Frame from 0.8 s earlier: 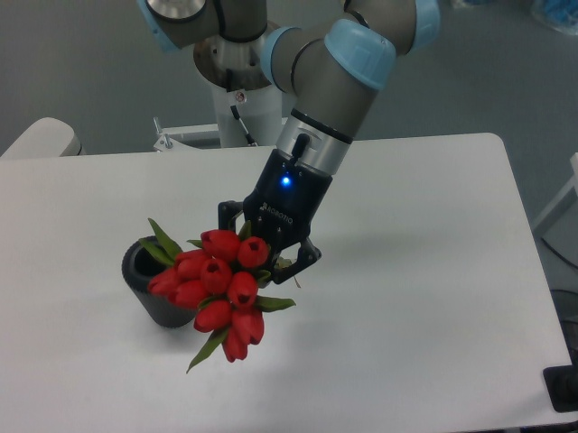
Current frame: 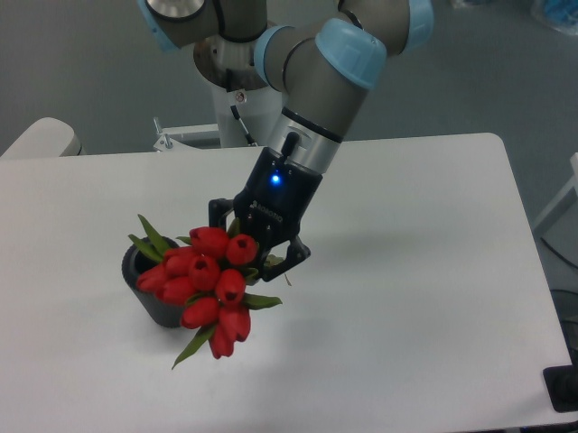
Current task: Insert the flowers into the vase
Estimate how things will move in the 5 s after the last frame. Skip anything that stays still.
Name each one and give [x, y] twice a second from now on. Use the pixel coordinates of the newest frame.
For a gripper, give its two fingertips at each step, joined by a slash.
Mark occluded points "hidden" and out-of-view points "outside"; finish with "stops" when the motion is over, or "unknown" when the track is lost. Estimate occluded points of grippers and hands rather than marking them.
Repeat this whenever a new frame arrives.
red tulip bouquet: [210, 283] [159, 281] [96, 246] [49, 234] [35, 235] [35, 239] [48, 242] [61, 246] [73, 251] [85, 256] [115, 263]
gripper: [235, 299]/[223, 291] [189, 298]/[178, 289] [120, 271]/[108, 259] [68, 259]/[58, 247] [50, 257]/[40, 244] [55, 264]/[46, 251] [67, 266]/[59, 253] [79, 270]/[74, 259] [98, 272]/[92, 261] [104, 278]/[97, 265] [135, 295]/[111, 254]

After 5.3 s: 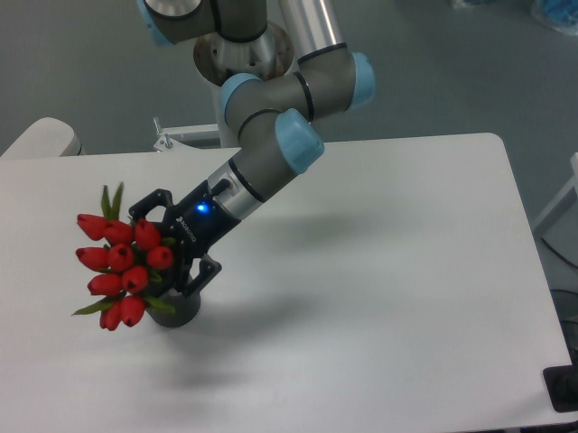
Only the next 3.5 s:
gripper: [153, 298]/[122, 249] [172, 295]/[138, 248] [171, 279]/[137, 233] [247, 275]/[204, 237] [337, 273]/[290, 243] [430, 259]/[378, 232] [466, 222]/[421, 185] [470, 227]/[425, 190]

